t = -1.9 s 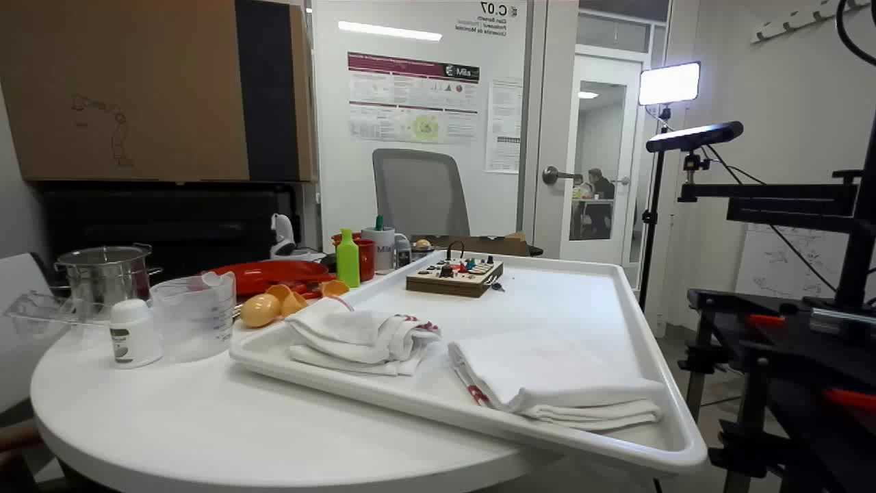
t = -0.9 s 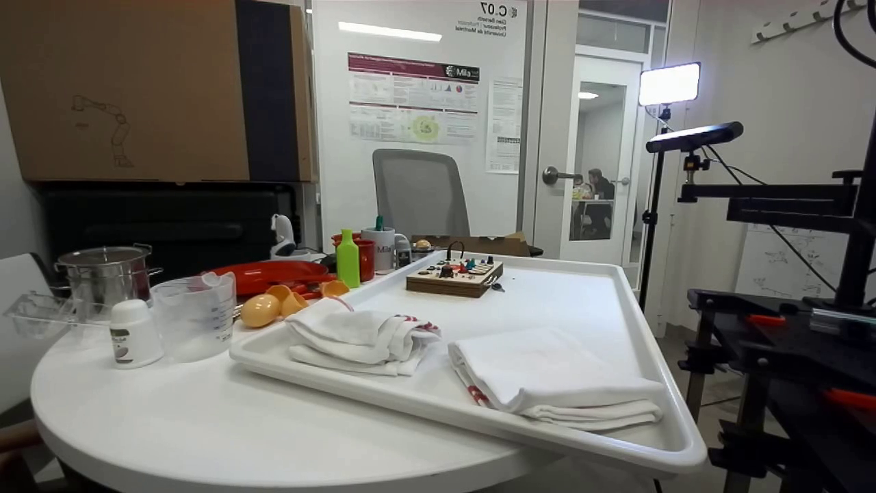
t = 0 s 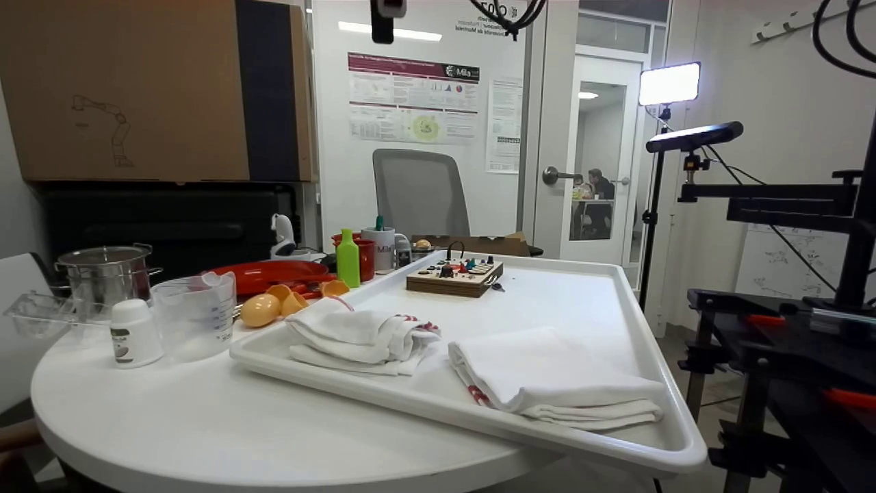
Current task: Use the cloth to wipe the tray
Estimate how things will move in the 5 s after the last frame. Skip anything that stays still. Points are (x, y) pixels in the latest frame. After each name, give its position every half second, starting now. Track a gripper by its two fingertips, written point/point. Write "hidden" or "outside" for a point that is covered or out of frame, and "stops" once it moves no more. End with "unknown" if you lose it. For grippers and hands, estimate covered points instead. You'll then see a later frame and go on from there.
gripper: (381, 44)/(389, 22) (357, 65)/(357, 49) (363, 74)/(360, 60) (369, 137)/(353, 143) (385, 224)/(365, 248) (384, 258)/(360, 282) (378, 261)/(355, 287) (373, 277)/(349, 306) (372, 304)/(349, 339) (368, 331)/(352, 356) (366, 335)/(360, 345)

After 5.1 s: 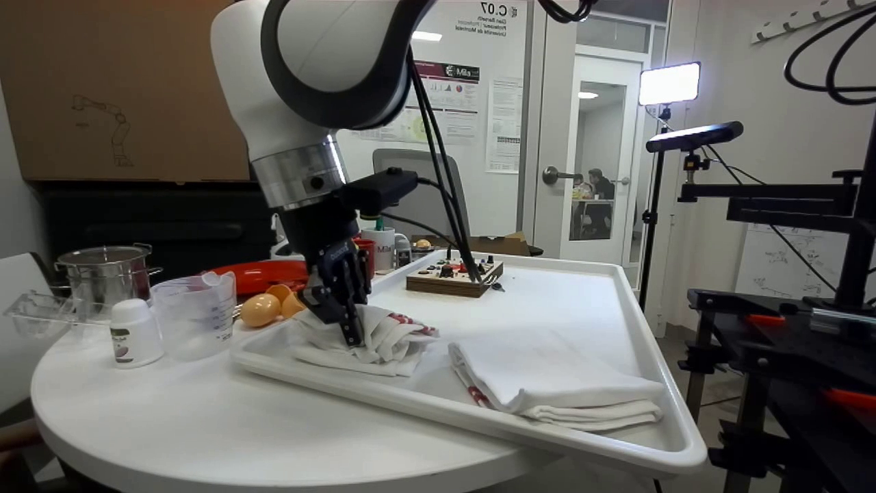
crumpled white cloth with red pattern: (363, 340) (376, 333) (407, 315) (437, 311) (464, 311) (465, 311) (466, 311) (481, 308) (502, 305) (515, 303) (530, 301)
large white tray: (493, 346) (493, 346) (493, 346) (493, 346) (495, 345) (497, 345) (498, 344) (505, 341) (517, 338) stops
neatly folded white towel: (550, 379) (550, 379) (550, 379) (550, 379) (554, 379) (556, 378) (558, 377) (575, 371) (597, 362) (604, 360) (606, 359)
gripper: (366, 336)/(360, 345) (376, 330)/(369, 339) (408, 312)/(401, 320) (437, 308)/(430, 315) (467, 310)/(460, 318) (466, 309)/(459, 316) (465, 311)/(458, 318) (484, 309)/(477, 315) (508, 305)/(500, 311) (516, 305)/(508, 310) (530, 304)/(523, 309)

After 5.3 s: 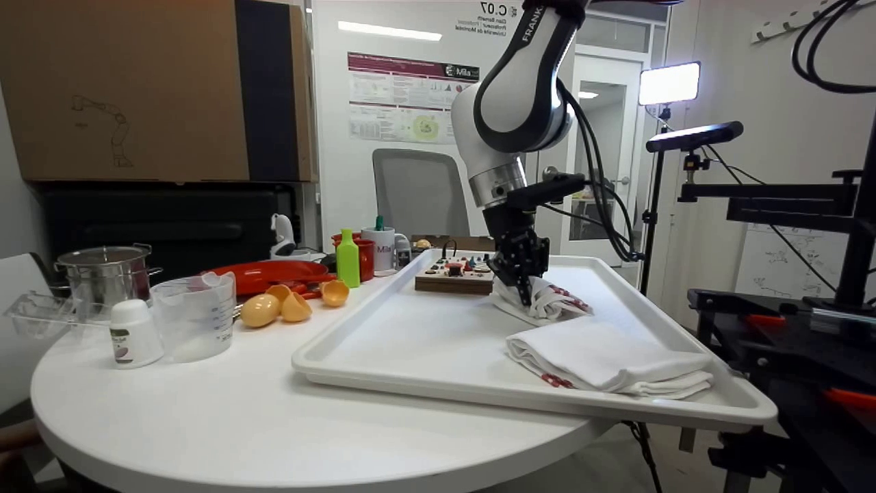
crumpled white cloth with red pattern: (538, 300) (549, 300) (564, 297) (568, 297) (568, 298) (549, 302) (533, 305) (504, 305) (472, 304) (443, 309) (414, 315)
large white tray: (523, 336) (523, 336) (523, 336) (520, 336) (513, 338) (482, 343) (467, 346) stops
neatly folded white towel: (608, 359) (608, 359) (608, 359) (603, 360) (592, 363) (545, 373) (526, 376) stops
wooden toy switchboard: (457, 274) (457, 274) (457, 274) (456, 274) (454, 274) (444, 275) stops
gripper: (540, 303)/(532, 307) (549, 302)/(541, 306) (566, 299)/(558, 303) (577, 297)/(569, 301) (570, 299)/(562, 303) (548, 304)/(541, 308) (532, 306)/(525, 311) (509, 308)/(502, 312) (477, 307)/(471, 312) (439, 307)/(433, 313) (408, 310)/(402, 316)

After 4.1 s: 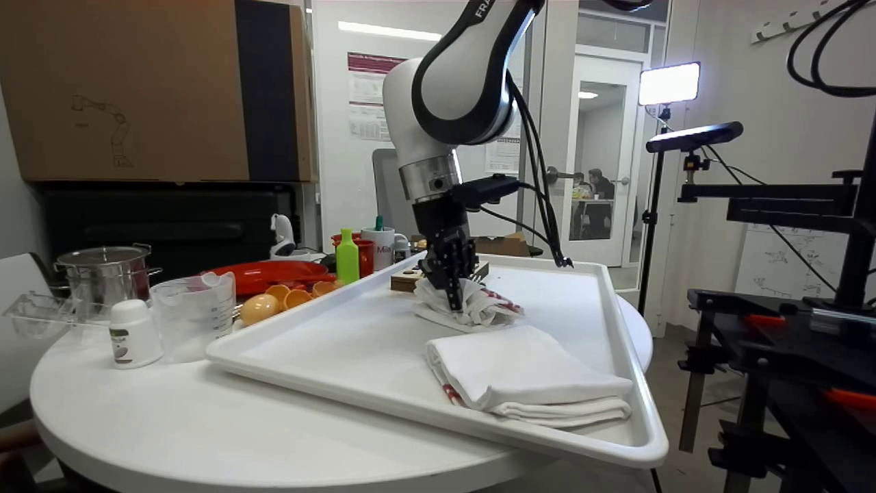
crumpled white cloth with red pattern: (464, 304) (435, 311) (406, 317) (378, 323) (371, 326) (372, 328) (358, 333) (337, 340) (316, 347) (336, 334) (361, 318)
gripper: (467, 307)/(460, 312) (429, 307)/(423, 313) (403, 311)/(396, 318) (379, 315)/(373, 323) (372, 316)/(366, 324) (374, 318)/(367, 326) (349, 329)/(341, 337) (303, 334)/(293, 343) (317, 347)/(308, 358) (336, 333)/(329, 342) (363, 315)/(357, 323)

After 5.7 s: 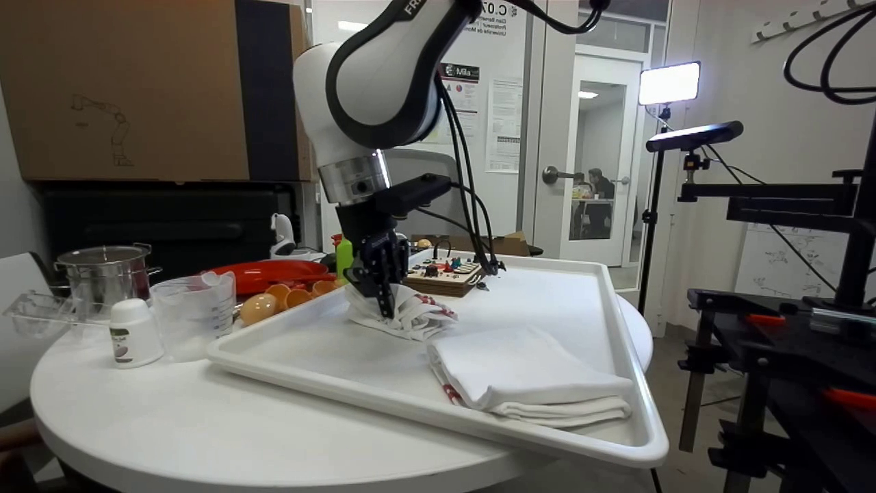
crumpled white cloth with red pattern: (398, 312) (398, 319) (371, 340) (344, 350) (357, 340) (384, 316) (400, 310) (413, 306) (423, 304) (433, 302) (413, 305)
gripper: (400, 311)/(393, 318) (406, 317)/(399, 323) (371, 334)/(362, 342) (344, 350)/(334, 360) (360, 337)/(351, 345) (384, 316)/(376, 322) (395, 310)/(388, 315) (429, 305)/(422, 310) (460, 305)/(453, 309) (448, 305)/(441, 309) (412, 305)/(405, 311)

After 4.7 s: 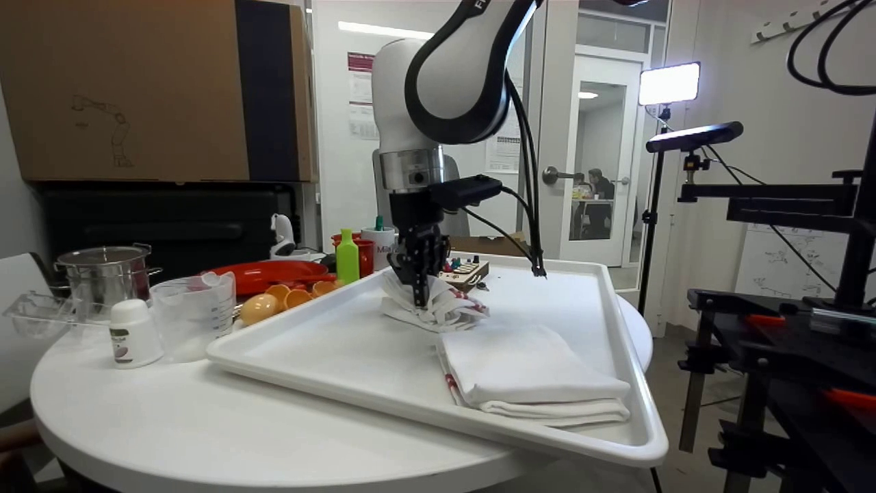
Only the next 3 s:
crumpled white cloth with red pattern: (433, 301) (395, 309) (353, 320) (331, 333) (327, 337) stops
gripper: (431, 303)/(424, 308) (396, 309)/(389, 315) (355, 314)/(347, 322) (334, 323)/(325, 332) (331, 323)/(308, 342) (340, 300)/(299, 334) (319, 240)/(273, 264)

